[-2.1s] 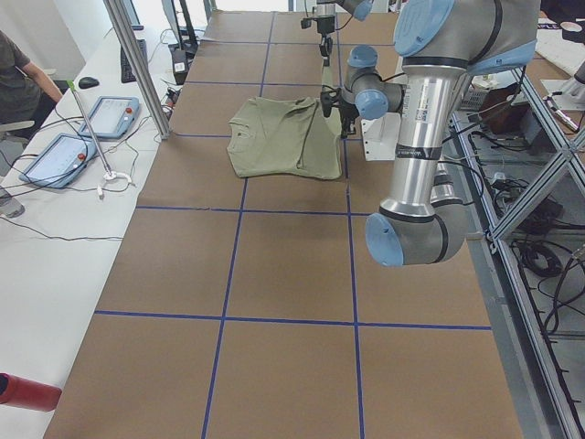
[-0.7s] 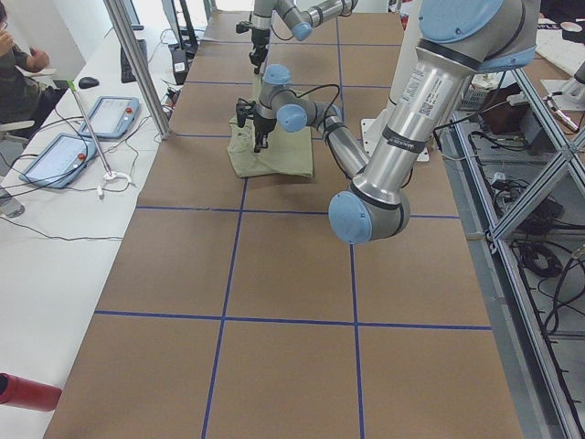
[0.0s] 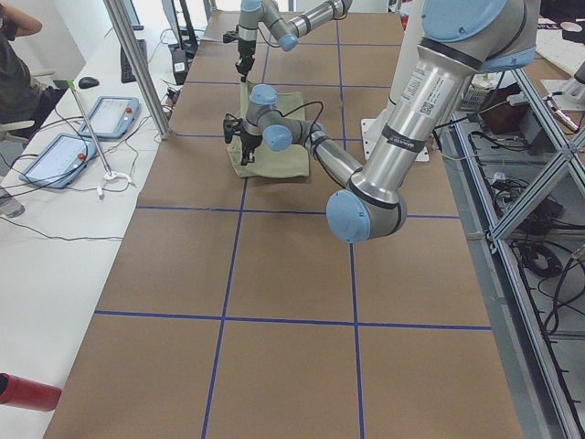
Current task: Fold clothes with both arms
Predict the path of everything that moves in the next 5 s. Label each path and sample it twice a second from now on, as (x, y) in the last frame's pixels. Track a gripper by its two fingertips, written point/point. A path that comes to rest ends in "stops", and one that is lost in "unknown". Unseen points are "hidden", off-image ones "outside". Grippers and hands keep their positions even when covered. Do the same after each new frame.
olive green shirt: (271, 136) (270, 136) (269, 137) (269, 138) (269, 140) (269, 140) (269, 140) (269, 140) (278, 133) (287, 126) (314, 114)
robot's left gripper: (244, 165)/(244, 164) (241, 162)/(241, 161) (239, 160)/(239, 158) (239, 162)/(238, 148) (241, 156)/(239, 138) (242, 154)/(240, 136) (242, 154)/(240, 135) (242, 154)/(241, 136) (242, 154)/(241, 136) stops
robot's right gripper: (244, 82)/(245, 82) (243, 83)/(243, 83) (243, 85)/(244, 85) (242, 85)/(249, 81) (265, 86)/(271, 81) (291, 93)/(295, 87) (298, 101)/(301, 94) (299, 102)/(300, 99) (302, 96)/(302, 96) (325, 87)/(325, 87) (363, 87)/(363, 86)

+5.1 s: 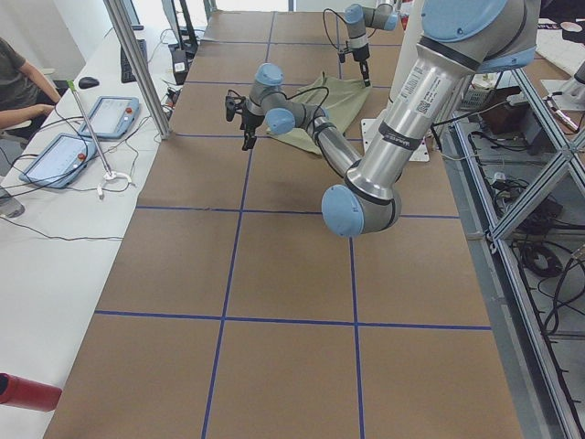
olive green shirt: (319, 112) (319, 112) (320, 113) (320, 113) (320, 113) (319, 114) (316, 115) (312, 117) (308, 118) (296, 126) (283, 133)
robot's left gripper: (244, 150)/(243, 131) (256, 148)/(255, 130) (293, 150)/(288, 132) (316, 153)/(308, 138) (319, 156)/(310, 143) (323, 155)/(315, 144) (320, 151)/(319, 149) (311, 148)/(311, 147) (290, 152)/(290, 152) (262, 158)/(261, 157) (233, 154)/(232, 153)
robot's right gripper: (367, 87)/(367, 86) (360, 84)/(359, 79) (325, 67)/(328, 64) (316, 61)/(320, 59) (315, 61)/(318, 59) (314, 61)/(318, 59) (314, 60)/(318, 58) (312, 59)/(316, 57) (311, 58)/(315, 56) stops

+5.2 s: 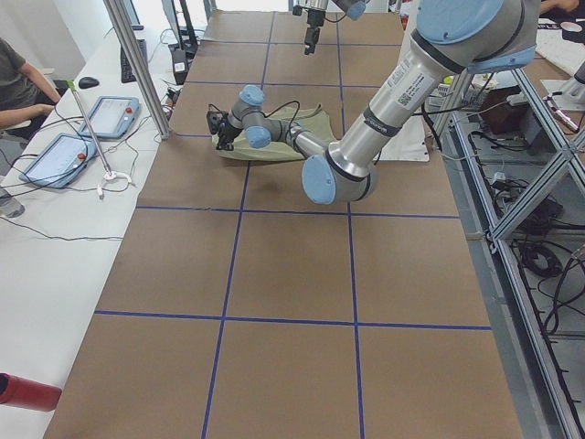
olive green shirt: (277, 136) (265, 138) (256, 139) stops
robot's left gripper: (219, 149)/(219, 149) (202, 137)/(202, 137) (192, 134)/(192, 125) (197, 140)/(198, 121) (222, 151)/(222, 130) (245, 154)/(246, 133) (259, 162)/(260, 140) stops
robot's right gripper: (307, 56)/(312, 55) (307, 56)/(312, 54) (308, 55)/(312, 54) (306, 58)/(311, 56) (299, 75)/(303, 68) (298, 103)/(299, 91) (299, 120)/(299, 107) (303, 123)/(303, 109) (307, 123)/(306, 108) (308, 123)/(307, 108) (307, 117)/(306, 103)

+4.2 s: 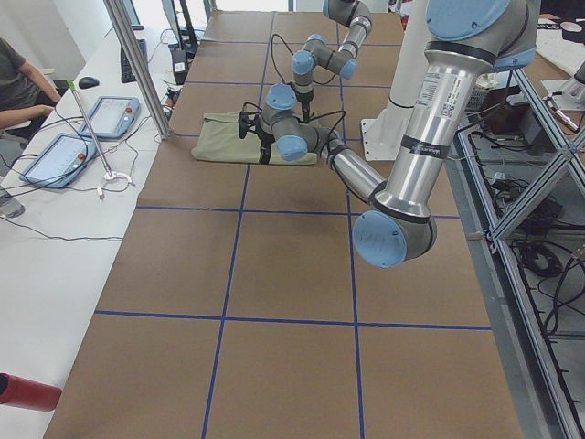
robot's right gripper: (307, 123)/(306, 108) (308, 122)/(307, 107) (308, 111)/(306, 97) (303, 105)/(301, 91) (290, 113)/(288, 99) (288, 120)/(285, 105) (292, 121)/(290, 107) (292, 120)/(290, 106) (287, 110)/(286, 96) (283, 100)/(282, 87) (271, 102)/(271, 89)

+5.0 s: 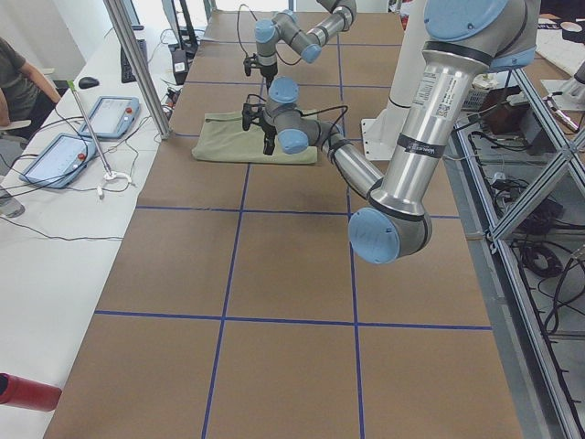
robot's left gripper: (266, 153)/(267, 131) (265, 150)/(267, 128) (265, 147)/(267, 125) (266, 146)/(268, 124) stops
robot's right gripper: (273, 101)/(272, 88) (258, 113)/(257, 100) (255, 117)/(254, 103) (255, 117)/(253, 103) (253, 114)/(252, 100) (250, 108)/(249, 95) (248, 103)/(247, 90) (242, 107)/(241, 94) (242, 113)/(240, 99) (236, 114)/(234, 100) (238, 116)/(235, 101)

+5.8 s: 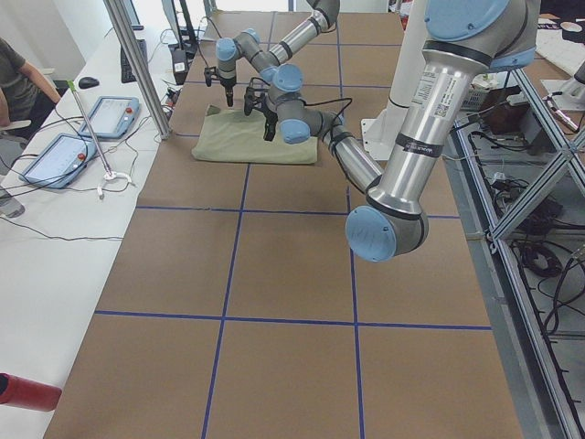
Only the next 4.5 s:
robot's left gripper: (266, 138)/(268, 116) (267, 137)/(269, 115) (285, 139)/(283, 117) (313, 148)/(307, 130) (313, 160)/(306, 144) (316, 165)/(308, 149) (317, 163)/(310, 148) (316, 164)/(310, 151) (314, 163)/(309, 152) (312, 161)/(310, 156)
robot's right gripper: (232, 107)/(230, 92) (227, 99)/(226, 85) (234, 92)/(233, 81) (253, 85)/(253, 75) (262, 88)/(262, 78) stops

